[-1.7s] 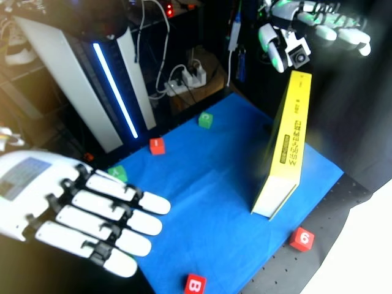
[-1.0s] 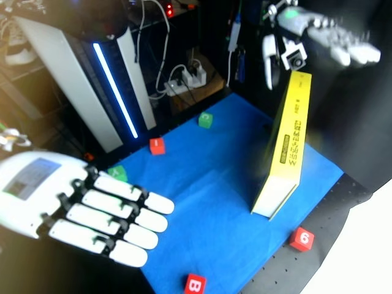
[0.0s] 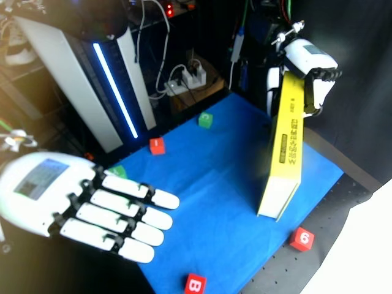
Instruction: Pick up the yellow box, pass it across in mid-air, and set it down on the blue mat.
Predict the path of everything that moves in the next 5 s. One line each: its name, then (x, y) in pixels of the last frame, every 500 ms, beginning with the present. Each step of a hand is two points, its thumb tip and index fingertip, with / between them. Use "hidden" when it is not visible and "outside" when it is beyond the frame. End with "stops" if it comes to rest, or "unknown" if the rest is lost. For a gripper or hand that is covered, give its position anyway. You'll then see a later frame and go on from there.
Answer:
yellow box: (284, 143) (272, 135) (248, 137) (222, 145) (221, 141) (224, 141) (229, 141) (213, 157) (198, 173) (184, 183) (179, 187)
left hand: (124, 186)/(178, 203) (133, 175)/(181, 169) (146, 159)/(196, 126) (162, 151)/(215, 108) (172, 166)/(212, 150) (176, 168)/(214, 156) (178, 167)/(217, 154) (163, 173)/(203, 165) (149, 180)/(189, 176) (135, 184)/(175, 183) (125, 200)/(169, 207)
right hand: (270, 115)/(308, 114) (264, 98)/(297, 101) (252, 90)/(282, 98) (238, 91)/(266, 105) (233, 87)/(258, 103) (231, 84)/(257, 98) (231, 83)/(258, 94) (243, 85)/(285, 83) (255, 87)/(312, 73) (262, 88)/(327, 65) (261, 88)/(326, 65)

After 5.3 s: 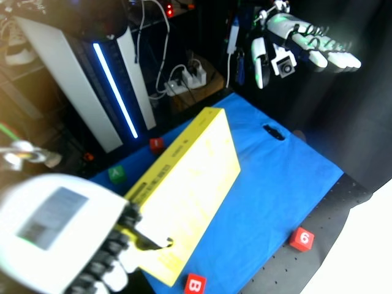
yellow box: (180, 193) (188, 187) (183, 189) (184, 196) (195, 200) (196, 200) (196, 201) (197, 202) (199, 207) (202, 211) (209, 213)
red cube with letter B: (195, 285) (195, 285) (196, 286) (199, 287) (202, 289) (202, 289) (202, 288) (203, 288) hidden hidden (206, 292)
left hand: (121, 225)/(171, 243) (140, 227)/(191, 243) (134, 235)/(187, 256) (133, 246)/(187, 270) (148, 249)/(205, 282) (151, 240)/(229, 287) (152, 231)/(231, 281) (154, 226)/(234, 277) (156, 232)/(239, 286) (158, 239)/(244, 293) (169, 230)/(247, 289)

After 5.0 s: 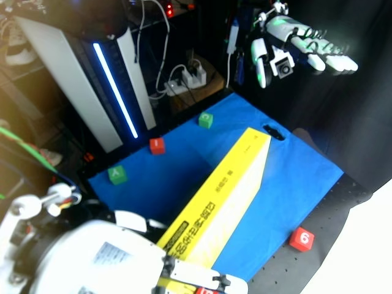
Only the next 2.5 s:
left hand: (169, 230)/(247, 289) (173, 234)/(252, 289) (152, 218)/(225, 240) (132, 202)/(198, 190) (109, 153)/(161, 107) (104, 147)/(158, 85)
right hand: (263, 86)/(323, 69) (265, 87)/(325, 69) (265, 85)/(325, 66) (265, 84)/(326, 63) (270, 66)/(335, 28) (270, 49)/(324, 8)

